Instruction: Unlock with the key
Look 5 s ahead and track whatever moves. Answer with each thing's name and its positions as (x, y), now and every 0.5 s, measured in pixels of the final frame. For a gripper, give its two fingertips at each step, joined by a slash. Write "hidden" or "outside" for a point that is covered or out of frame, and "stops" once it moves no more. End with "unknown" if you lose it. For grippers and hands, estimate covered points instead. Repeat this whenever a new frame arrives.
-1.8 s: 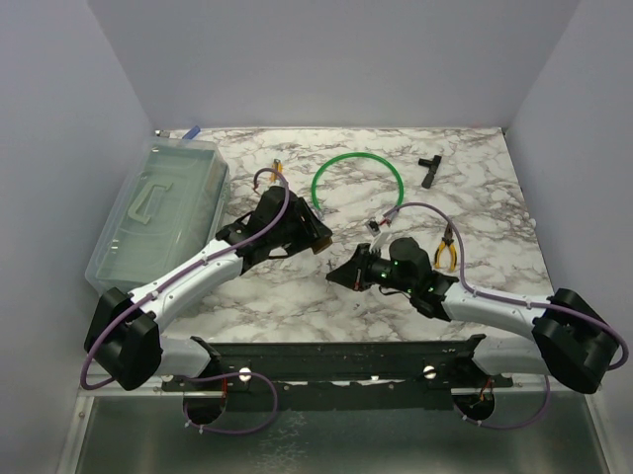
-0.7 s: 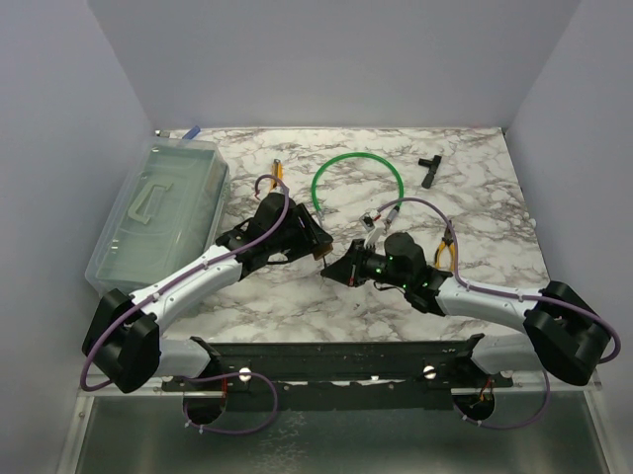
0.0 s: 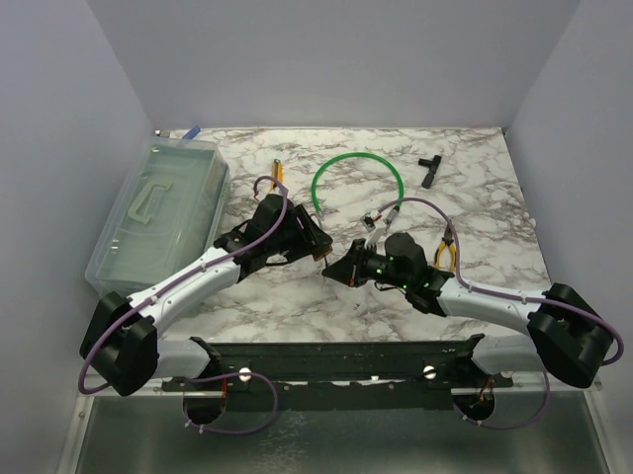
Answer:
robot's right gripper: (324, 270)/(325, 270) (324, 268)/(325, 268) (325, 267)/(325, 266) (325, 263)/(325, 263) (326, 260)/(327, 260) (326, 255)/(331, 253) (329, 255)/(342, 251) (329, 263)/(336, 261) (329, 263)/(333, 261) (331, 256)/(332, 256) (331, 253)/(339, 250)

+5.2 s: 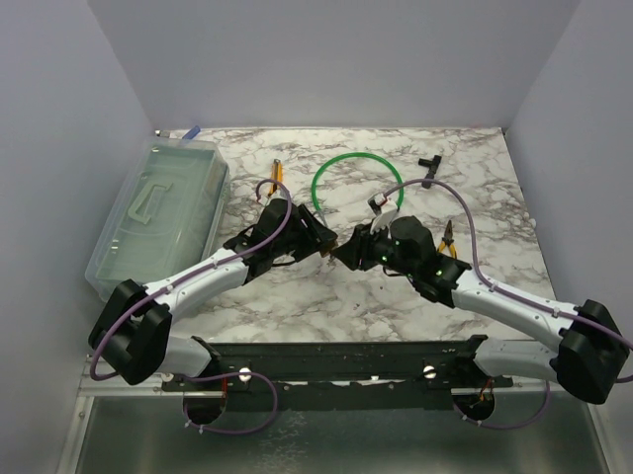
brass padlock with long shackle: (322, 236) (323, 236) (323, 236) (323, 236) (321, 235) (318, 234) (317, 233) (315, 231) (318, 224) (318, 218) (319, 215)
small silver key on ring: (331, 257) (332, 257) (332, 258) (331, 258) (328, 257) (325, 257) (322, 257) (321, 255) (321, 251) (321, 247) (321, 244)
robot's left gripper: (322, 245)/(335, 235) (323, 244)/(336, 234) (323, 244)/(336, 235) (322, 245)/(335, 236) (319, 246)/(332, 236) (317, 244)/(330, 235) (316, 242)/(328, 233) (316, 240)/(327, 231) (317, 234)/(327, 226) (318, 229)/(327, 222) (320, 225)/(328, 220)
robot's right gripper: (333, 252)/(342, 248) (332, 256)/(339, 253) (332, 255)/(336, 254) (333, 255)/(333, 255) (331, 254)/(331, 254) (329, 252)/(329, 252) (327, 252)/(327, 252) (326, 251)/(326, 251) (325, 247)/(325, 247) stops

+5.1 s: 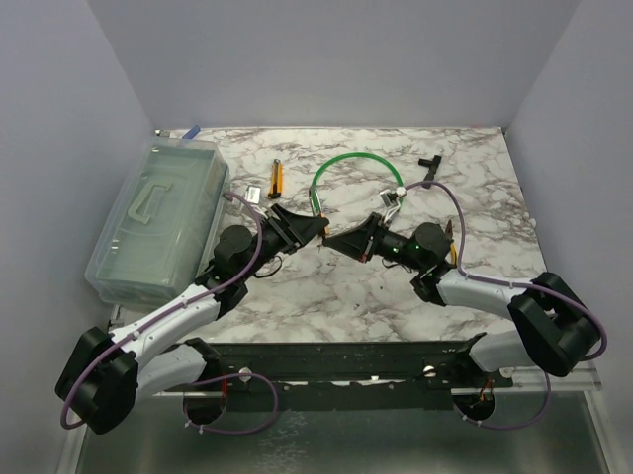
brass padlock with long shackle: (319, 214) (320, 211) (320, 211) (319, 213) (319, 217) (316, 223) (315, 228) (315, 228) (316, 228) stops
small silver key on ring: (321, 244) (322, 244) (322, 246) (324, 250) (330, 257) (326, 254) (324, 253) hidden hidden (330, 259) (331, 258)
robot's left gripper: (320, 224)/(328, 220) (322, 221)/(328, 219) (322, 222)/(327, 221) (321, 226)/(326, 225) (322, 230)/(328, 227) (315, 235)/(324, 228) (314, 238)/(322, 227) (316, 237)/(321, 224) (317, 238)/(322, 225) (316, 241)/(321, 227) (311, 242)/(320, 221)
robot's right gripper: (325, 242)/(325, 242) (326, 241)/(326, 241) (326, 242)/(326, 242) (327, 244)/(327, 244) (333, 247)/(335, 243) (335, 249)/(349, 240) (318, 254)/(339, 243) (313, 241)/(331, 234) (313, 237)/(327, 232) (317, 237)/(319, 236) (323, 236)/(327, 235)

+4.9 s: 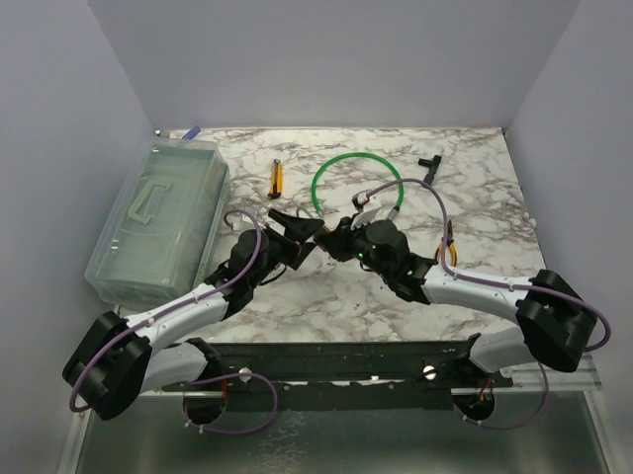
brass padlock with long shackle: (318, 230) (331, 234) (327, 256) (320, 263) (320, 264) (319, 263) (320, 260) (319, 260) (318, 264) hidden hidden
small silver key on ring: (331, 258) hidden (352, 280) hidden hidden hidden hidden hidden hidden hidden hidden
robot's left gripper: (313, 242)/(321, 221) (301, 248)/(311, 234) (301, 243)/(311, 237) (309, 241)/(313, 237) (312, 246)/(314, 243) (312, 249)/(315, 246) (308, 259)/(317, 251) (307, 253)/(318, 244) (294, 229)/(306, 219) (258, 217)/(279, 208) (232, 225)/(258, 217)
robot's right gripper: (320, 236)/(323, 235) (336, 240)/(339, 239) (335, 261)/(337, 259) (328, 268)/(330, 266) (328, 269)/(331, 266) (328, 268)/(331, 264) (327, 271)/(329, 266) (329, 274)/(332, 270) (332, 276)/(335, 272) (335, 274)/(338, 271) (329, 260)/(332, 256)

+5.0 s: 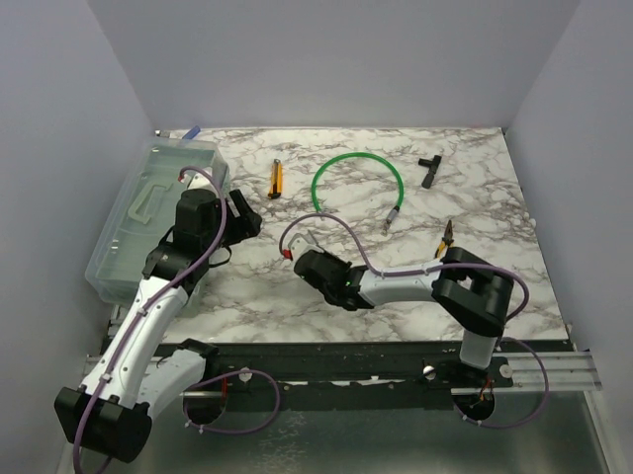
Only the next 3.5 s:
robot's right gripper: (331, 261)/(334, 257) (313, 246)/(319, 238) (302, 260)/(317, 238) (306, 246)/(321, 239) (308, 258)/(321, 254) (303, 252)/(321, 245) (335, 221)/(366, 210) (379, 234)/(409, 230)

